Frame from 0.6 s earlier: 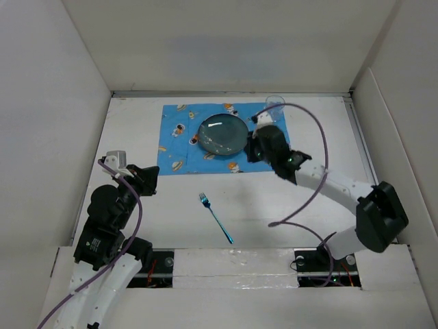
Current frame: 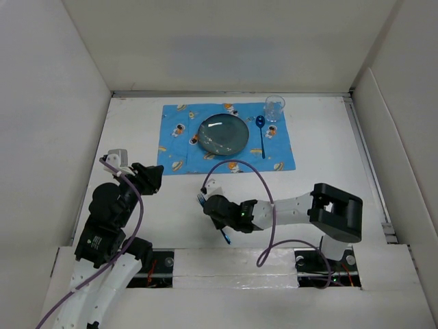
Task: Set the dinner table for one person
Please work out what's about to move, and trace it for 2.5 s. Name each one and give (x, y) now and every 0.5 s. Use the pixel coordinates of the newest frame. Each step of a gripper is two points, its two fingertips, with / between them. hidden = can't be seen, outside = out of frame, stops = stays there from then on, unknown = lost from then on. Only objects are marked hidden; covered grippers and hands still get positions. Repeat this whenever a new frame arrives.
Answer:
shiny blue fork: (214, 219) (197, 184) (184, 140) (185, 141) (189, 140) (189, 140)
robot's left gripper: (155, 166)/(162, 165) (149, 166)/(162, 164) stops
robot's right gripper: (213, 218)/(214, 217) (192, 181)/(192, 181) (185, 138)/(185, 138) (187, 139)/(187, 139) (189, 139)/(190, 139) (182, 134)/(196, 137)

